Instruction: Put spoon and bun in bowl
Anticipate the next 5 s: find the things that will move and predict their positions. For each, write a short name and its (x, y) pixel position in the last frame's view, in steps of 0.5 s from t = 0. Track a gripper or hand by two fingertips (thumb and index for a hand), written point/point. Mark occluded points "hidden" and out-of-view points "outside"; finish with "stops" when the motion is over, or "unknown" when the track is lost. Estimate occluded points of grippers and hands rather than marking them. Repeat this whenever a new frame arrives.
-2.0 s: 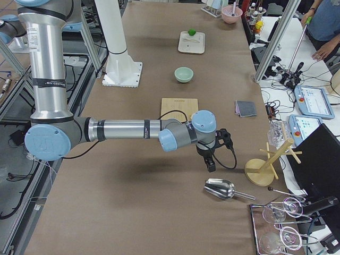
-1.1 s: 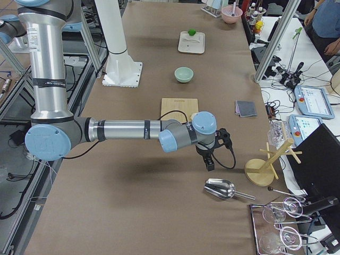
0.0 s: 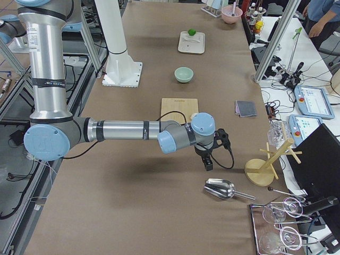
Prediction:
white spoon: (192, 40) (192, 40) (192, 40) (192, 40) (192, 40) (192, 40) (192, 40) (192, 40) (192, 40) (192, 42) (193, 48)
right gripper: (210, 171)/(208, 166) (209, 171)/(208, 167) (208, 169)/(207, 164) (207, 159)/(206, 155) (206, 148)/(204, 145) (205, 135)/(203, 131) (204, 124)/(202, 121) (203, 121)/(201, 118) (202, 119)/(200, 115) (201, 118)/(199, 115) (199, 119)/(197, 115)
left gripper: outside outside outside outside (190, 9)/(190, 7) (195, 23)/(195, 20) (197, 37)/(197, 35) (194, 40)/(194, 38) (193, 42)/(193, 40) (195, 43)/(195, 42) (195, 50)/(195, 48)
hand on the left: (307, 13)/(303, 16) (305, 13)/(301, 16) (305, 16)/(300, 18) (310, 23)/(305, 25) (314, 30)/(310, 33) (323, 19)/(319, 22) (328, 7)/(324, 10) outside outside outside outside
hand on the right: (310, 32)/(309, 37) (311, 28)/(308, 32) (320, 31)/(318, 35) outside outside outside outside outside outside outside outside

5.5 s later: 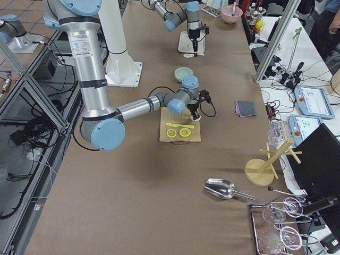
white spoon: (193, 55) (188, 64) hidden hidden (190, 73) hidden hidden hidden (190, 73) stops
white bun: (195, 117) (196, 108) (194, 88) (188, 79) (181, 75) hidden hidden hidden (181, 75) stops
right gripper: (197, 119)/(195, 115) (197, 110)/(195, 105) (194, 90)/(193, 85) (187, 78)/(187, 75) (179, 72)/(179, 69) (188, 84)/(187, 80) (194, 100)/(193, 96) (196, 122)/(195, 118) (199, 143)/(198, 139) (197, 146)/(196, 142) (196, 147)/(195, 143)
left gripper: (195, 56)/(195, 54) (190, 64)/(190, 62) (187, 65)/(187, 62) (191, 52)/(191, 50) (198, 36)/(198, 34) (196, 30)/(196, 28) (195, 26)/(195, 24) outside outside outside outside
hand on the left: outside (316, 8)/(312, 12) outside outside outside outside (312, 16)/(309, 20) outside outside outside outside
hand on the right: (330, 28)/(329, 33) (318, 30)/(316, 35) (310, 20)/(309, 24) (311, 14)/(310, 18) (315, 11)/(313, 15) (322, 28)/(319, 32) (323, 39)/(320, 44) (313, 41)/(311, 47) (304, 43)/(303, 49) stops

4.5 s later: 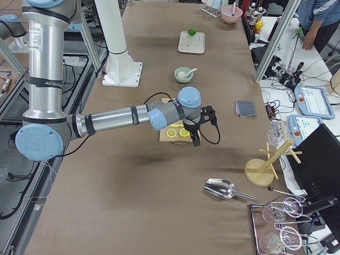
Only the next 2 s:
right gripper: (197, 146)/(196, 142) (196, 147)/(195, 143) (195, 153)/(194, 148) (195, 165)/(194, 160) (194, 173)/(194, 168)
hand on the right: (304, 43)/(303, 49) (304, 43)/(303, 49) (308, 41)/(305, 47) (316, 36)/(313, 40) (322, 32)/(319, 36)

